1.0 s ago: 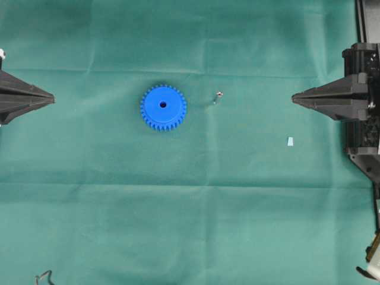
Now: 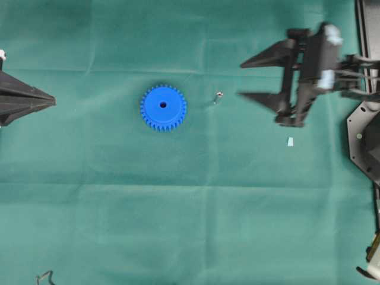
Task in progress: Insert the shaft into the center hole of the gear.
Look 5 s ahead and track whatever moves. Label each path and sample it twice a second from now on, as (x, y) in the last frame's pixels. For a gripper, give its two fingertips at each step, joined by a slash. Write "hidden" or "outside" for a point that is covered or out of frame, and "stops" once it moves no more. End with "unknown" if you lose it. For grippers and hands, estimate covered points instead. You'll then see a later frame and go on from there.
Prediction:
small metal shaft: (218, 96) (218, 96) (218, 96) (219, 95) (208, 94) (189, 91) (170, 89) (161, 90) (159, 93) (161, 95) (159, 98)
robot's right gripper: (236, 96)/(242, 60) (215, 106)/(222, 76) (213, 106)/(221, 77) (214, 96)/(215, 90) (214, 90)/(216, 84) (218, 85)/(220, 78) (170, 91)/(172, 84) (156, 91)/(158, 84) (155, 98)/(156, 92) (155, 96)/(156, 89) (151, 101)/(152, 94)

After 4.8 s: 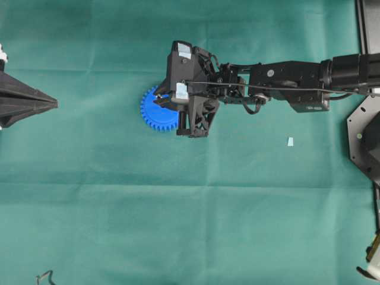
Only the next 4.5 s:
robot's right gripper: (151, 100)/(152, 93) (152, 103)/(153, 96) (153, 105)/(154, 98) (154, 107)/(155, 100) (154, 109)/(156, 98) (151, 120)/(158, 87) (157, 106)/(164, 67) (207, 104)/(212, 63) (263, 106)/(266, 64) (268, 109)/(272, 68)

